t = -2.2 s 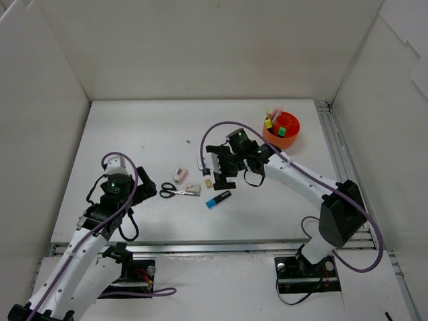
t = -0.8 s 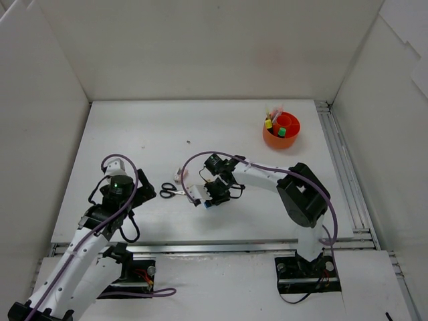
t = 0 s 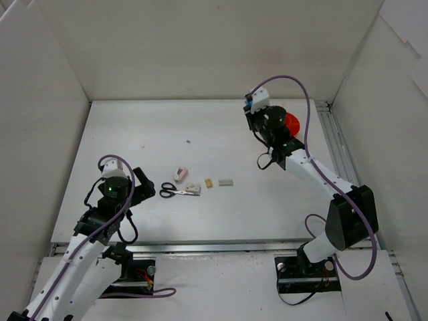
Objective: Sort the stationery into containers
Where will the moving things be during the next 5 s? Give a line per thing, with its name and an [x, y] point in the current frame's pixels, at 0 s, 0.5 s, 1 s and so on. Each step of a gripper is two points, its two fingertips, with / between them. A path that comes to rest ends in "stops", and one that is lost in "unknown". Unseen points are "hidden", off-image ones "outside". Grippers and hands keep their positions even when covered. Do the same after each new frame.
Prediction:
blue highlighter: [251, 109] hidden hidden hidden [274, 128] [274, 130] [276, 131] [276, 131] [276, 131] [276, 131] hidden
grey eraser: [225, 183] [225, 183] [225, 183] [225, 183] [225, 183] [225, 183] [225, 183] [225, 183] [227, 184] [232, 183] [253, 152]
robot's left gripper: [131, 193]/[152, 184] [131, 192]/[153, 184] [132, 192]/[154, 183] [131, 191]/[153, 183] [131, 191]/[153, 182] [130, 190]/[152, 182] [137, 190]/[159, 182] [141, 193]/[163, 186] [141, 191]/[163, 185] [141, 190]/[163, 184] [147, 186]/[169, 182]
robot's right gripper: [248, 112]/[253, 110] [281, 107]/[286, 108] [276, 112]/[280, 113] [273, 121]/[277, 122] [268, 127]/[276, 129] [260, 116]/[281, 120] [206, 144]/[222, 127] [209, 185]/[221, 168] [217, 189]/[226, 178] [225, 183]/[227, 182] [264, 127]/[267, 126]

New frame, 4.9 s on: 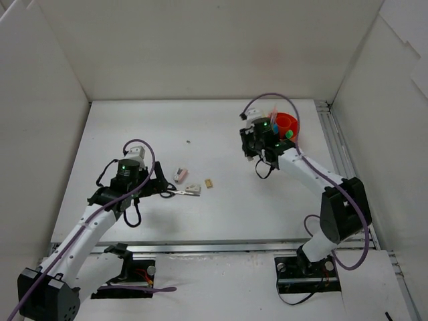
grey eraser: [249, 156] hidden hidden hidden [298, 136] [294, 135] stops
robot's left gripper: [145, 187]/[167, 183] [151, 181]/[173, 178] [155, 178]/[176, 176] [156, 177]/[177, 175] [156, 177]/[178, 175] [157, 177]/[179, 175] [156, 175]/[178, 174] [150, 186]/[172, 183] [146, 192]/[168, 187] stops
robot's right gripper: [244, 149]/[246, 148] [293, 111]/[295, 111] [292, 117]/[294, 118] [294, 116]/[296, 117] [299, 113]/[301, 114] [293, 116]/[299, 119] [272, 113]/[294, 117] [207, 160]/[228, 151] [203, 184]/[220, 179] [210, 184]/[213, 183] [247, 137]/[250, 137]

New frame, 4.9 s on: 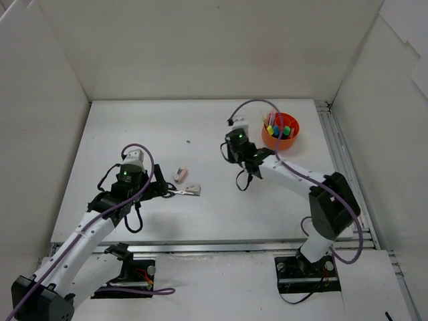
pink mini stapler: [181, 175] [181, 175] [181, 175] [181, 175] [181, 175] [181, 175] hidden [204, 170] [208, 168] hidden hidden
robot's left gripper: [145, 190]/[167, 185] [144, 185]/[166, 179] [151, 180]/[173, 176] [155, 178]/[177, 175] [164, 169]/[185, 169] [174, 176]/[188, 179] [181, 177]/[185, 178] [199, 173]/[203, 175] [206, 171]/[210, 174] [205, 169]/[209, 172] [199, 161]/[215, 174]
robot's right gripper: [231, 153]/[235, 152] [292, 112]/[295, 113] [291, 127]/[293, 128] [291, 123]/[302, 127] [297, 108]/[319, 116] [280, 133]/[303, 140] [269, 142]/[290, 147] [232, 150]/[246, 155] [203, 161]/[216, 167] [204, 163]/[207, 165] [211, 156]/[214, 157]

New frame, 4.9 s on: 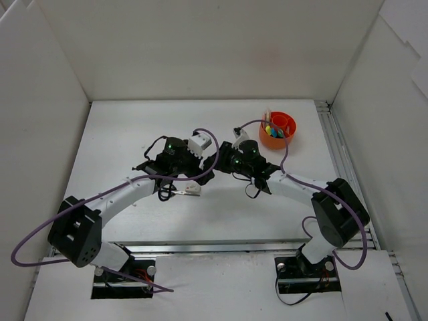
pink mini stapler: hidden [274, 109] [290, 106] hidden hidden hidden [286, 117] hidden [286, 118] stops
robot's left gripper: [201, 164]/[215, 175] [186, 165]/[204, 178] [175, 174]/[195, 182] [175, 176]/[195, 183] [175, 176]/[195, 183] [175, 175]/[195, 183] [179, 180]/[199, 188] [181, 188]/[201, 194] [187, 187]/[204, 192] [190, 187]/[200, 190] [201, 179]/[209, 186]
robot's right gripper: [205, 163]/[208, 163] [250, 122]/[253, 123] [291, 96]/[295, 97] [290, 99]/[294, 100] [284, 105]/[288, 106] [281, 109]/[290, 111] [280, 98]/[301, 103] [278, 121]/[299, 128] [274, 129]/[295, 136] [276, 132]/[297, 139] [252, 141]/[268, 143]

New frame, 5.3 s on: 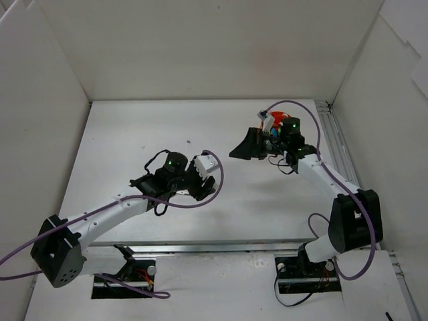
white staple box: [213, 187] [214, 189] [217, 182] [230, 151] [284, 96] [284, 114] [279, 112] hidden hidden [272, 120] [272, 120]
robot's left gripper: [209, 179]/[215, 189] [210, 181]/[215, 192] [211, 177]/[216, 188] [198, 164]/[213, 184] [170, 165]/[191, 175] [172, 169]/[192, 178] [173, 171]/[193, 180] [174, 171]/[193, 180] [175, 172]/[194, 181] [154, 184]/[176, 180] [140, 205]/[159, 193]
robot's right gripper: [230, 155]/[239, 155] [210, 179]/[217, 178] [211, 183]/[211, 183] [230, 146]/[230, 146] [285, 91]/[286, 91] [284, 108]/[286, 108] [279, 111]/[281, 110] [277, 113]/[285, 108] [278, 114]/[283, 111] [282, 101]/[294, 97] [274, 108]/[297, 107]

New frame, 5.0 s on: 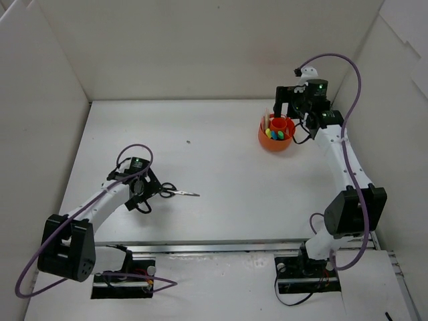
black-handled scissors: [177, 191] [177, 191] [177, 191] [191, 182] [208, 178] [211, 181] [228, 163] [271, 114] [281, 111] [280, 118] [283, 118]
robot's left gripper: [140, 205]/[159, 193] [148, 203]/[164, 194] [161, 193]/[161, 193] [181, 171]/[181, 171] [199, 163]/[199, 163] [202, 164]/[202, 164] [185, 149]/[205, 163] [151, 163]/[174, 163] [150, 171]/[171, 167] [149, 170]/[170, 166] [146, 170]/[167, 166]
robot's right gripper: [274, 108]/[297, 107] [279, 116]/[302, 119] [280, 122]/[303, 124] [250, 145]/[266, 140] [211, 170]/[220, 162] [200, 170]/[201, 169] [215, 154]/[216, 154] [269, 93]/[270, 93] [277, 94]/[278, 94] [276, 103]/[277, 103] [275, 99]/[297, 99]

